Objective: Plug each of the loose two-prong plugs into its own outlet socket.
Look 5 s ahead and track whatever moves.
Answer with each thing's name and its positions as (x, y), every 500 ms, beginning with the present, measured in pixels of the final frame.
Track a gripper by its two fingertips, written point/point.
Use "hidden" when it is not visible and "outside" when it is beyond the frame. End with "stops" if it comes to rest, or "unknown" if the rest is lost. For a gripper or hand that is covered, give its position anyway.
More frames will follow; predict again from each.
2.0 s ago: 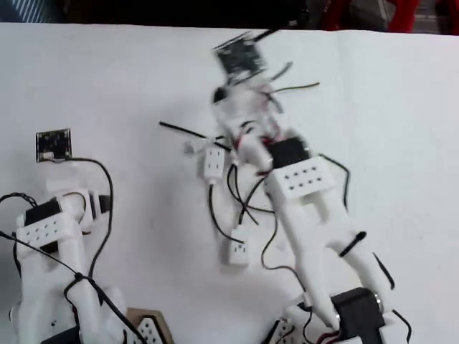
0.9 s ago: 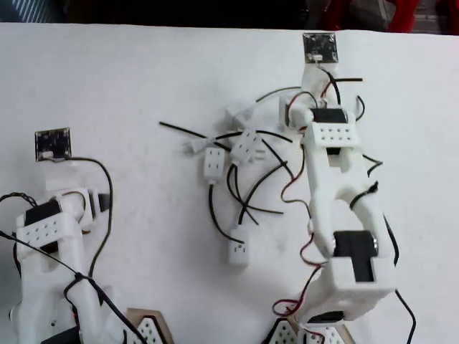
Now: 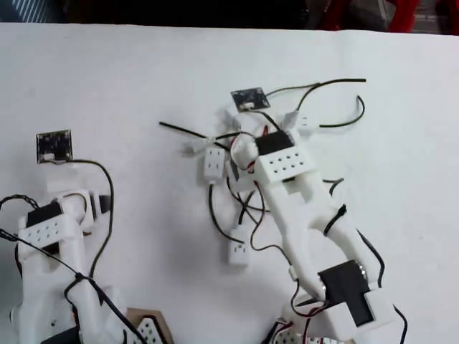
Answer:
white two-prong plug with black cord: (198, 145) (198, 145) (197, 145) (195, 144) (190, 140) stops
right gripper: (235, 161)/(258, 154) (204, 147)/(226, 140) (202, 140)/(223, 142) (202, 134)/(222, 141) (204, 128)/(224, 135) (209, 127)/(229, 134) (214, 126)/(234, 134) (219, 127)/(238, 135) (222, 128)/(241, 136) (223, 131)/(243, 136) (224, 133)/(245, 136)

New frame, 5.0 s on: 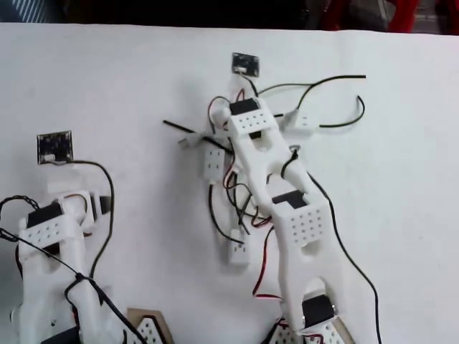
white outlet socket with black cord: (214, 164) (214, 164) (216, 175) (218, 188) (219, 191) (219, 191) (219, 191) (208, 191) stops
white outlet socket with black cord: hidden (245, 155) (245, 173) (245, 196) (269, 212) (261, 205) (240, 198) (226, 199) (227, 199) (228, 197) (231, 198)
white outlet socket with black cord: (239, 247) (239, 247) (236, 254) (233, 264) (230, 270) stops
white two-prong plug with black cord: (193, 139) (194, 139) (202, 150) (212, 163) (233, 174) (234, 174) (232, 173) (229, 174) (229, 174) (229, 176) (240, 174)
white two-prong plug with black cord: hidden (241, 162) (246, 180) (252, 203) (273, 221) (271, 219) (251, 211) (239, 212) (240, 211) (242, 211) (246, 208)
right gripper: (224, 133)/(245, 136) (230, 147)/(249, 141) (236, 166)/(255, 158) (242, 188)/(261, 179) (271, 199)/(288, 190) (281, 204)/(300, 196) (252, 207)/(271, 198) (249, 209)/(268, 199) (255, 222)/(273, 213) (257, 224)/(271, 216) (281, 210)/(294, 203)

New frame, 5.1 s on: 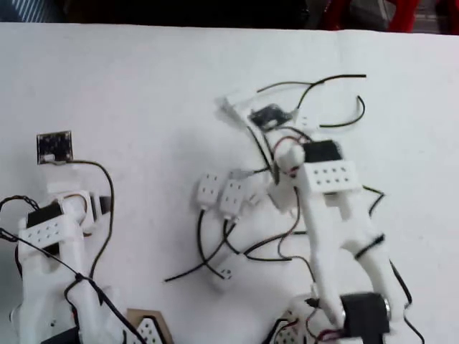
white two-prong plug with black cord: hidden hidden hidden hidden hidden hidden hidden hidden hidden (317, 220) (291, 217)
right gripper: (285, 206)/(298, 200) (293, 209)/(307, 202) (300, 212)/(315, 205) (304, 213)/(322, 204) (308, 204)/(329, 196) (306, 209)/(327, 200) (301, 217)/(323, 208) (306, 210)/(329, 202) (318, 209)/(340, 203) (314, 217)/(335, 210) (291, 224)/(313, 215)

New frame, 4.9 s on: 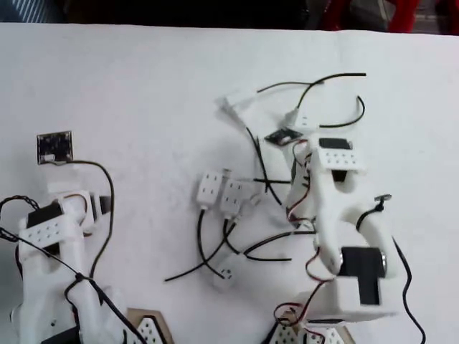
white two-prong plug with black cord: (237, 176) (235, 176) (235, 176) (235, 176) (235, 176) (235, 176) (235, 176) (235, 176) (231, 174) (241, 169) (247, 162)
white two-prong plug with black cord: (291, 217) (289, 214) (289, 214) (293, 210) (298, 206) (299, 206) (297, 207) (298, 207) (307, 178) (304, 152) (253, 172)
left gripper: (78, 205)/(109, 204) (78, 205)/(109, 204) (78, 205)/(109, 204) (78, 205)/(109, 204) (78, 205)/(109, 204) (78, 205)/(109, 204) (78, 205)/(109, 204) (78, 205)/(109, 204) (81, 201)/(112, 200) (93, 177)/(128, 176) (108, 150)/(149, 149)
right gripper: (293, 224)/(314, 215) (285, 225)/(307, 214) (279, 221)/(301, 208) (282, 212)/(303, 201) (290, 205)/(308, 196) (292, 206)/(308, 198) (290, 207)/(304, 199) (291, 208)/(303, 201) (301, 183)/(315, 177) (297, 159)/(312, 152) (244, 178)/(261, 170)

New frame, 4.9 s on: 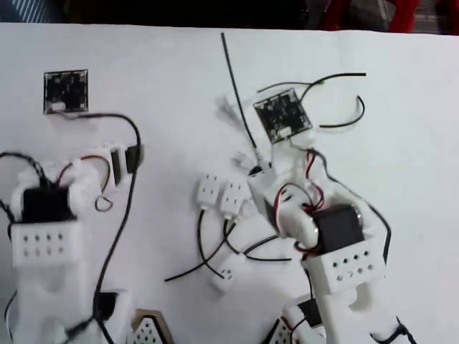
white outlet socket with black cord: (209, 190) (209, 190) (209, 190) (209, 190) (209, 190) (209, 190) (209, 190) (209, 190) (209, 190) (200, 183) (186, 175)
white two-prong plug with black cord: (263, 164) (222, 198) (216, 208) (215, 211) (229, 199) (242, 186) (255, 176) (264, 174) (273, 173) stops
left gripper: (103, 150)/(142, 148) (133, 155)/(179, 161) (168, 174)/(216, 193) (172, 177)/(219, 201) (167, 179)/(212, 198) (162, 181)/(205, 195) (161, 184)/(200, 194) (174, 190)/(208, 201) (188, 196)/(216, 209) (185, 184)/(210, 194) (176, 169)/(198, 182)
right gripper: (254, 171)/(270, 163) (214, 202)/(232, 192) (210, 209)/(225, 200) (210, 210)/(224, 203) (222, 197)/(238, 192) (234, 184)/(252, 181) (246, 174)/(265, 172) (254, 171)/(274, 170) (263, 168)/(283, 169) stops

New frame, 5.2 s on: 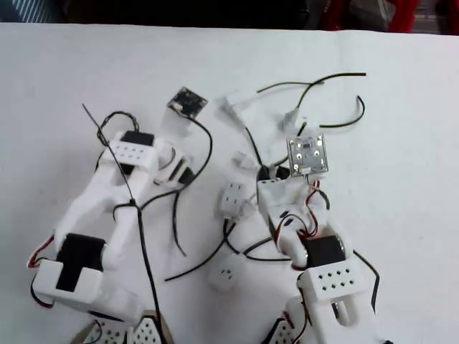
white outlet socket with black cord: (181, 172) (179, 173) (177, 174) (177, 174) (176, 179) (174, 181) stops
white two-prong plug with black cord: (273, 173) (273, 173) (273, 173) (273, 173) (273, 175) (273, 175) (244, 178) (208, 175) (179, 171) (183, 167) (182, 168)
left gripper: (171, 164)/(192, 178) (171, 166)/(190, 183) (171, 168)/(188, 188) (173, 166)/(203, 192) (174, 166)/(193, 181) (172, 166)/(192, 194) (129, 158)/(161, 168) (118, 174)/(149, 177) (109, 186)/(140, 184) stops
right gripper: (263, 168)/(283, 169) (263, 168)/(283, 169) (263, 168)/(283, 169) (263, 168)/(283, 169) (263, 170)/(282, 171) (263, 171)/(282, 171) (235, 174)/(253, 171) (199, 174)/(216, 169) (172, 173)/(187, 167) (175, 168)/(190, 162) (174, 169)/(189, 163)

